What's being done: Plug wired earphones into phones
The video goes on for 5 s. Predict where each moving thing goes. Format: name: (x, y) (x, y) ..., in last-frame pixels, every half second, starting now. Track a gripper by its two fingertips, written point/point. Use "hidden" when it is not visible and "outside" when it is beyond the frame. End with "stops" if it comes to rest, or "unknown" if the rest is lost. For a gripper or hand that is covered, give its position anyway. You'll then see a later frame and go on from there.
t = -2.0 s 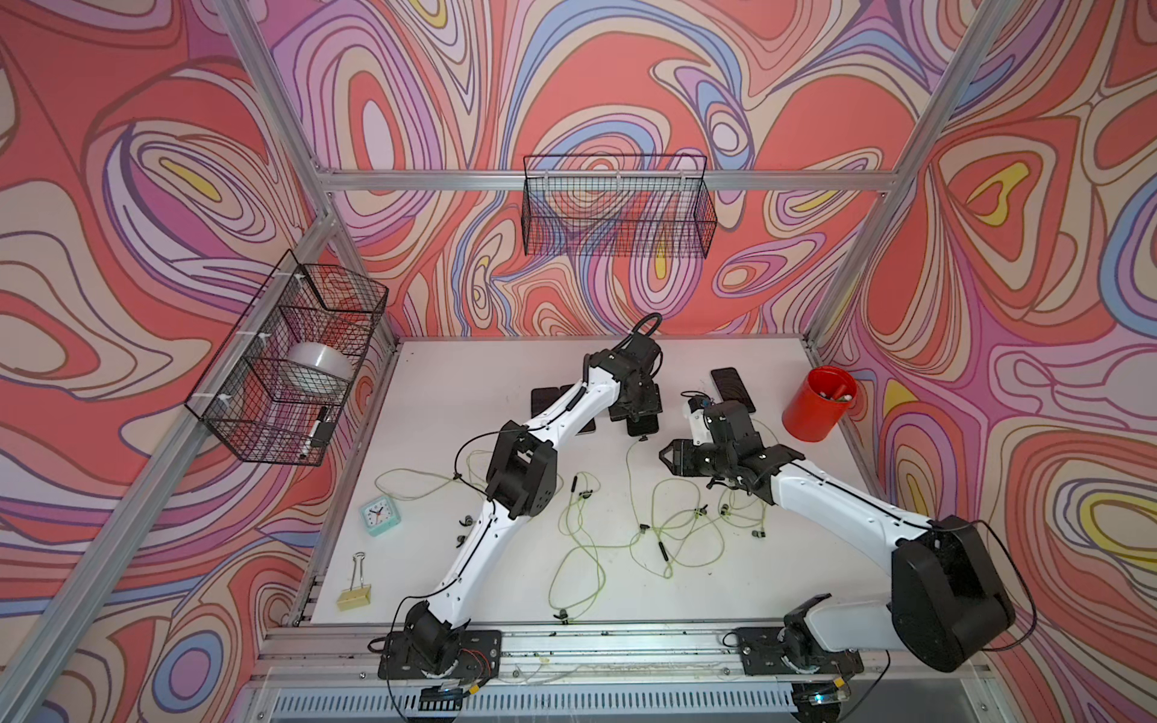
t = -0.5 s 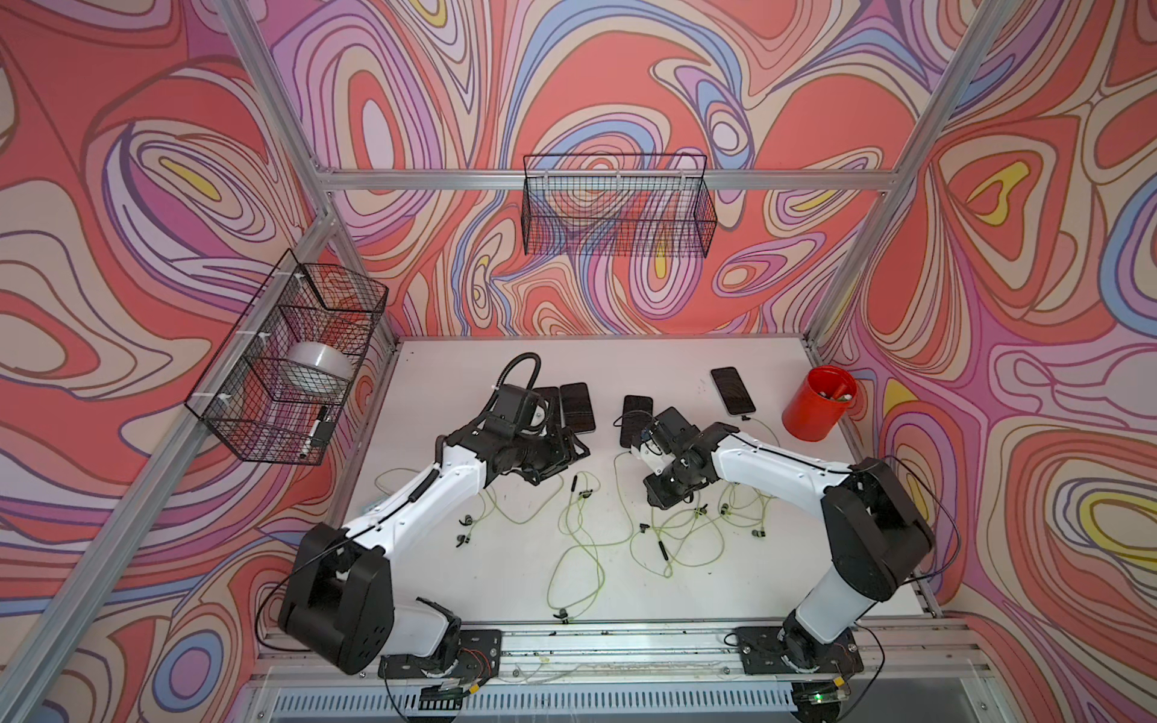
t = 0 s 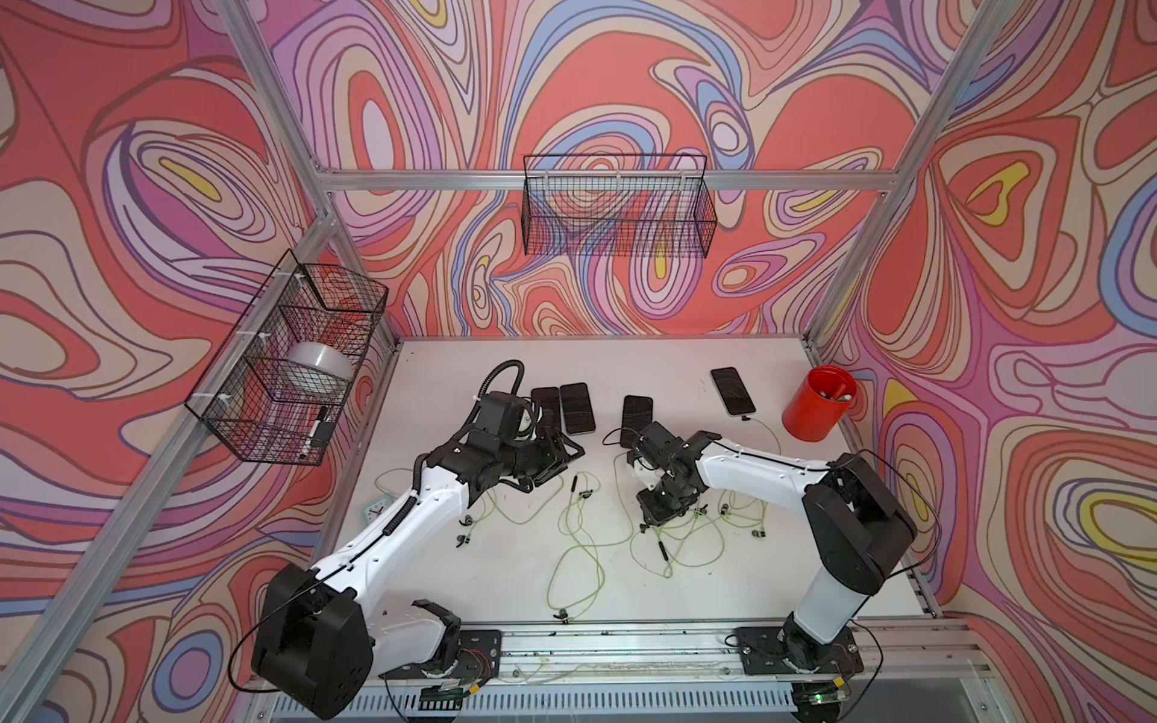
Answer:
robot's left gripper: (567, 465)/(583, 452) (570, 464)/(584, 454) (602, 462)/(614, 454) (581, 451)/(591, 443) (605, 511)/(617, 500) (639, 555)/(648, 542) (652, 544)/(656, 537) (652, 525)/(653, 525) (668, 447)/(668, 447) (667, 453)/(667, 453) (661, 458)/(661, 459)
robot's right gripper: (647, 523)/(658, 517) (659, 529)/(662, 528) (661, 512)/(662, 512) (658, 513)/(668, 507) (664, 520)/(679, 519) (688, 492)/(702, 496) (693, 492)/(708, 495) (688, 493)/(698, 494) (697, 463)/(704, 464) (688, 445)/(694, 445) (676, 450)/(679, 449)

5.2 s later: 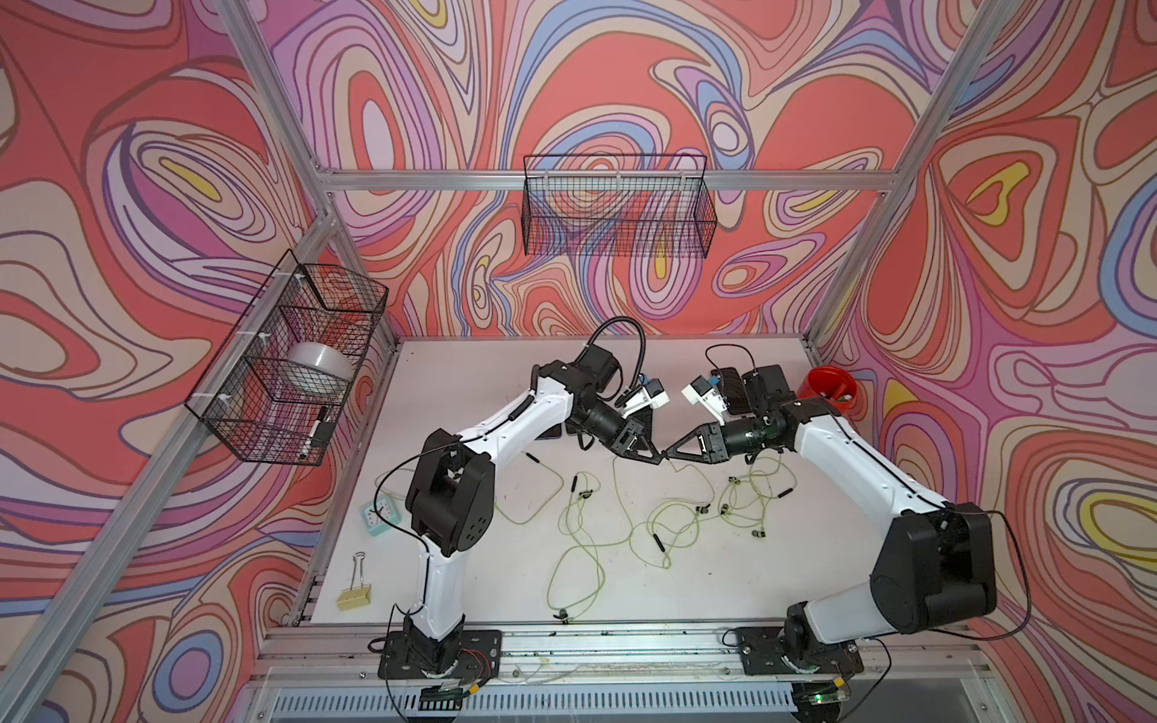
black smartphone: (577, 407) (577, 407) (577, 407) (577, 407) (577, 407) (577, 407) (578, 408) (581, 409) (582, 416) (584, 423) (582, 434)
robot's left gripper: (659, 461)/(659, 462) (658, 461)/(658, 461) (657, 459)/(657, 459) (613, 423)/(630, 425) (571, 386)/(596, 379) (565, 401)/(593, 395) (564, 412)/(591, 406) (566, 415)/(593, 409) (569, 423)/(597, 422) (571, 430)/(599, 429) (571, 440)/(597, 438)
robot's right gripper: (667, 454)/(670, 453) (662, 454)/(664, 453) (661, 455)/(661, 455) (661, 459)/(661, 459) (683, 439)/(684, 439) (695, 454)/(696, 454) (697, 458)/(699, 459) (697, 458)/(699, 458) (697, 459)/(699, 459) (696, 460)/(698, 460) (683, 444)/(685, 444)

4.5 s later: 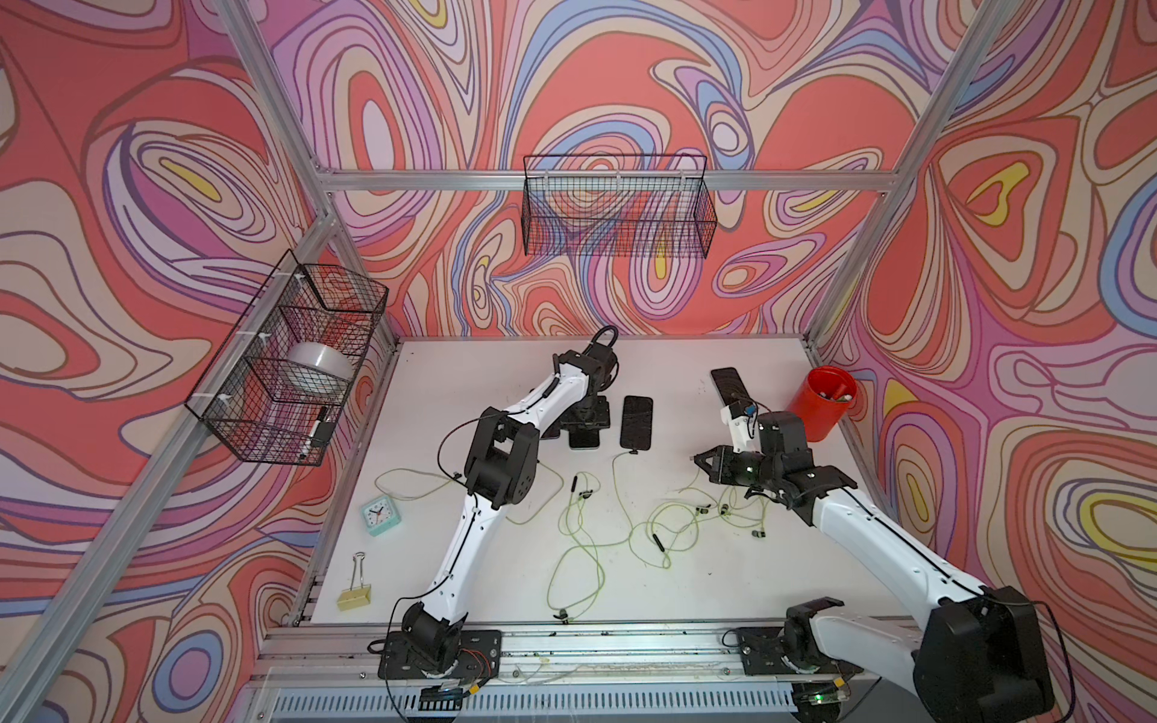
black smartphone: (584, 423) (582, 434) (569, 425) (564, 420) (564, 417) (564, 416) (563, 417) (561, 418) (559, 417) (557, 415) (563, 408)
green wired earphones: (701, 512) (700, 508) (684, 508) (673, 508) stops
robot's left gripper: (571, 430)/(599, 429) (571, 440)/(597, 438) (554, 425)/(578, 407) (565, 430)/(576, 401) (566, 433)/(571, 402) (568, 432)/(573, 401) (566, 432)/(571, 401) (564, 434)/(569, 403) (562, 434)/(564, 402) (559, 431)/(560, 400) (556, 422)/(566, 393)
robot's right gripper: (696, 460)/(698, 460) (683, 444)/(685, 444) (629, 432)/(630, 432) (596, 444)/(598, 443) (596, 433)/(598, 432) (597, 429)/(598, 429) (595, 428)/(596, 428) (594, 426)/(595, 425) (592, 423)/(593, 423) (585, 420)/(587, 420) (589, 431)/(611, 426)

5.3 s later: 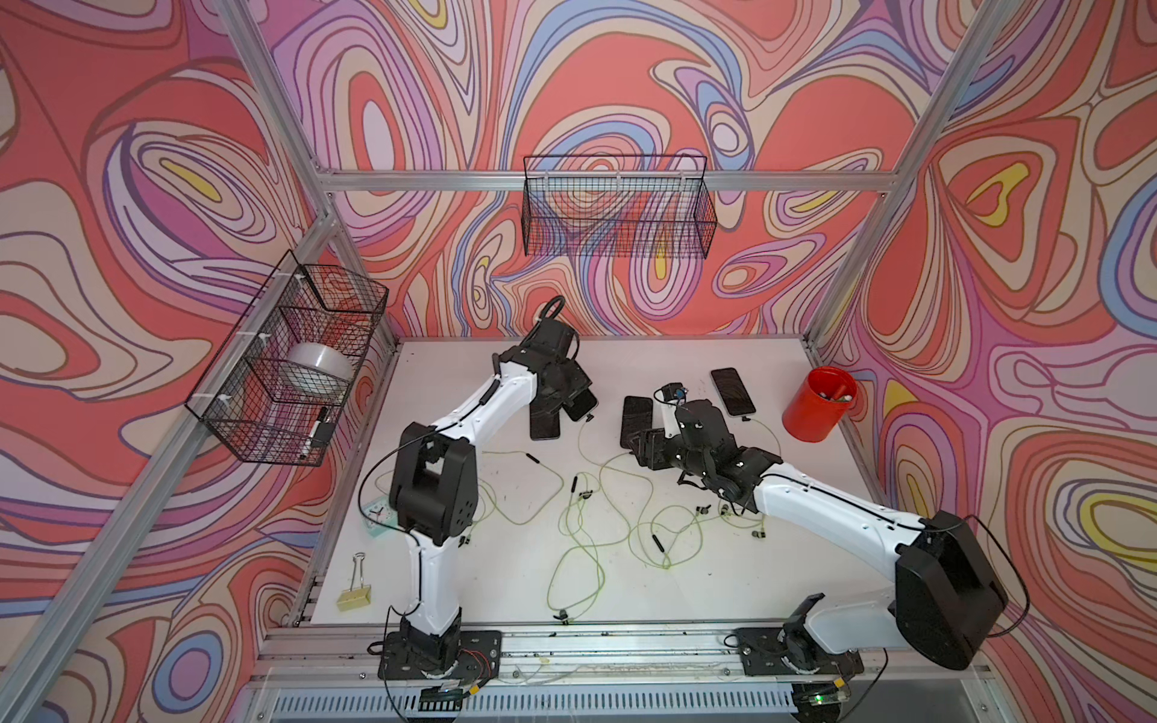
black smartphone: (573, 394) (594, 405) stops
green wired earphones: (472, 493) (472, 493) (472, 493) (472, 493) (472, 493) (472, 493) (472, 493) (489, 495) (516, 498) (537, 501) (537, 501)
robot's left gripper: (563, 402)/(585, 384) (584, 411)/(611, 407) (583, 413)/(618, 411) (538, 385)/(575, 380) (449, 461)/(473, 450) (438, 488)/(453, 477) (438, 484)/(452, 472) (450, 490)/(454, 486) (512, 502)/(513, 501) (517, 462)/(539, 453) (502, 491)/(519, 494)
robot's right gripper: (628, 439)/(653, 436) (636, 459)/(660, 456) (635, 470)/(661, 466) (628, 460)/(655, 454) (629, 466)/(656, 459) (635, 471)/(661, 465) stops

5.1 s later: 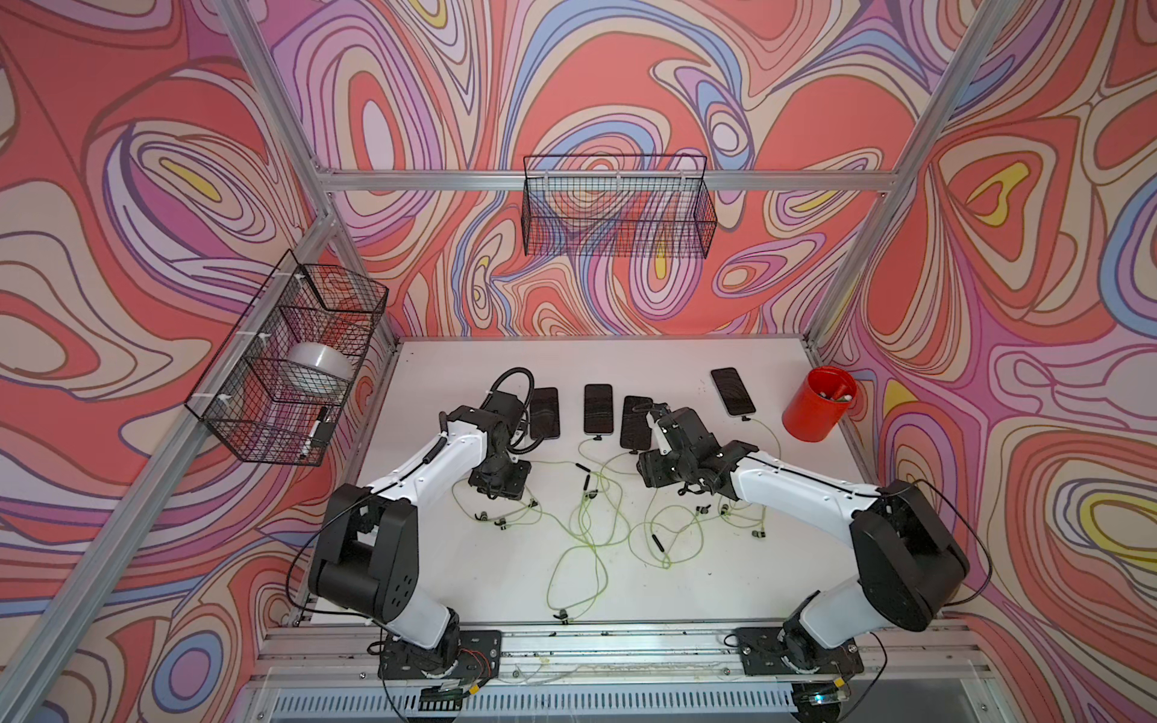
robot's left gripper: (503, 493)/(520, 497) (504, 510)/(522, 515) (510, 513)/(519, 516) (517, 516)/(517, 516) (509, 497)/(509, 497) (501, 488)/(514, 489) (508, 513)/(523, 515) (512, 518)/(515, 519) (536, 473)/(536, 473) (565, 463)/(566, 463) (566, 463)/(567, 463)
robot's right gripper: (639, 467)/(664, 460) (639, 467)/(665, 461) (640, 466)/(665, 460) (641, 467)/(667, 461) (628, 458)/(651, 454) (609, 453)/(629, 454) (615, 454)/(637, 454) (621, 456)/(644, 456) (603, 442)/(621, 445) (569, 427)/(582, 430) (557, 435)/(566, 438)

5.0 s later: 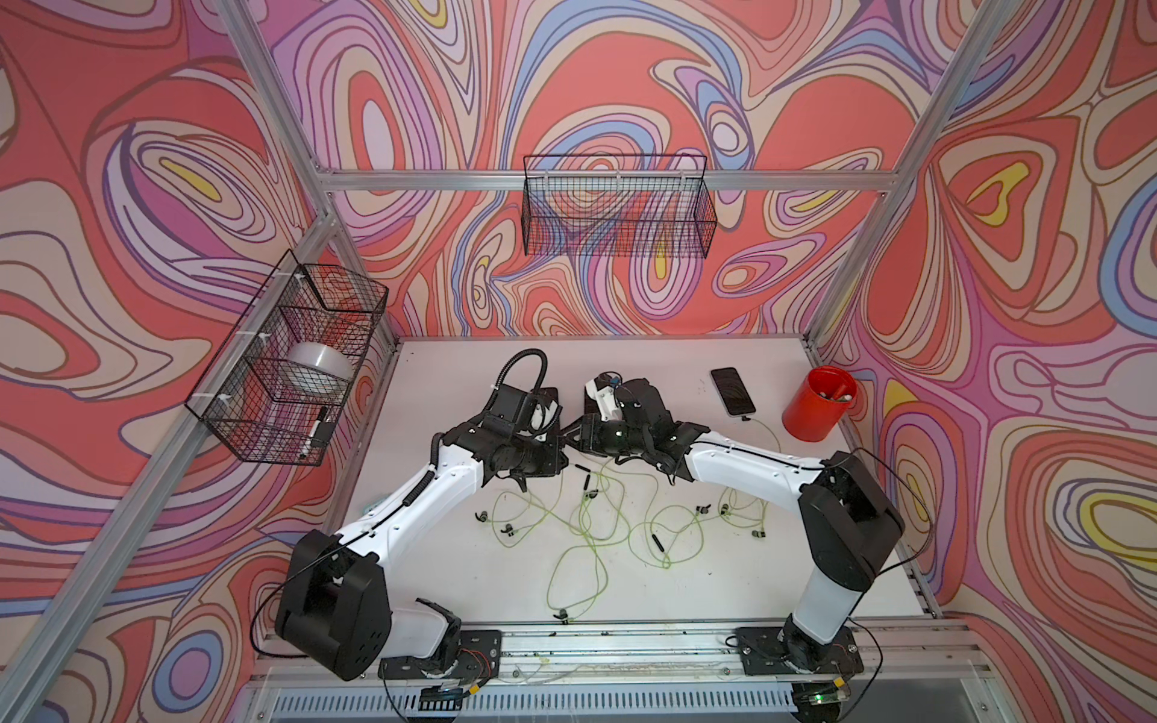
robot's left gripper: (566, 463)/(567, 463) (566, 463)/(566, 463) (544, 448)/(558, 440) (572, 452)/(580, 444) (592, 451)/(598, 446) (597, 440)/(597, 440) (595, 446)/(595, 445) (594, 446)/(594, 446) (594, 446)/(594, 446) (549, 431)/(564, 423) (512, 404)/(543, 389)
robot's right gripper: (557, 435)/(566, 438) (560, 442)/(562, 443) (574, 444)/(575, 444) (585, 421)/(585, 422) (583, 423)/(584, 424) (582, 425)/(583, 426) (583, 426)/(587, 429) (584, 429)/(588, 431) (583, 432)/(585, 433) (588, 432)/(589, 432) (602, 440)/(603, 440)

